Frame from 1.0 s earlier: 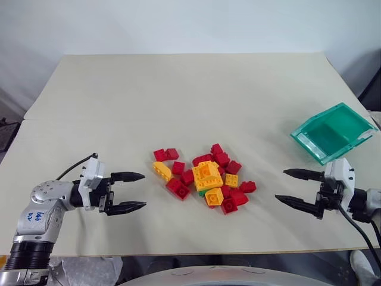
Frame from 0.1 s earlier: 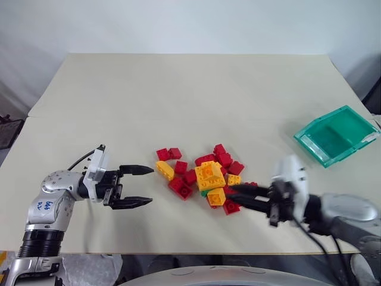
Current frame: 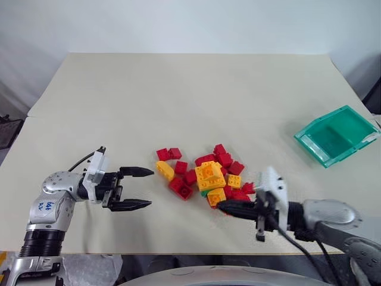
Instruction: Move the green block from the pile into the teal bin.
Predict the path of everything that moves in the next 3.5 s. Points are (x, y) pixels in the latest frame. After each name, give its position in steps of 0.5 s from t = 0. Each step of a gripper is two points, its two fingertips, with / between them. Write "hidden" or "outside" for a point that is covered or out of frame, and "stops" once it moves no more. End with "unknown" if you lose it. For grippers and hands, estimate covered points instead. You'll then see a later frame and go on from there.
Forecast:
green block: (206, 186) (206, 186) (206, 186) (206, 186) (206, 186) (202, 187) (206, 172) (304, 135)
long yellow block: (210, 181) (210, 169) (205, 155) stops
stepped yellow block: (208, 170) (208, 160) (208, 138) stops
small yellow block: (200, 173) (199, 163) (191, 147) stops
sloped yellow block: (215, 197) (220, 188) (224, 184) (224, 184) (224, 184) (222, 188) stops
small red block: (218, 150) (218, 150) (224, 129) stops
left gripper: (154, 173)/(152, 202) (157, 173)/(154, 204) (160, 172)/(159, 203) (163, 167)/(161, 197) (161, 169)/(160, 199) (159, 170)/(161, 201) (166, 166)/(167, 197) (209, 138)/(214, 168)
right gripper: (217, 204)/(217, 207) (202, 177)/(204, 179) (238, 155)/(239, 157) (266, 164)/(257, 188) (214, 173)/(208, 203) (198, 181)/(195, 206) (208, 162)/(198, 182) (301, 129)/(286, 144)

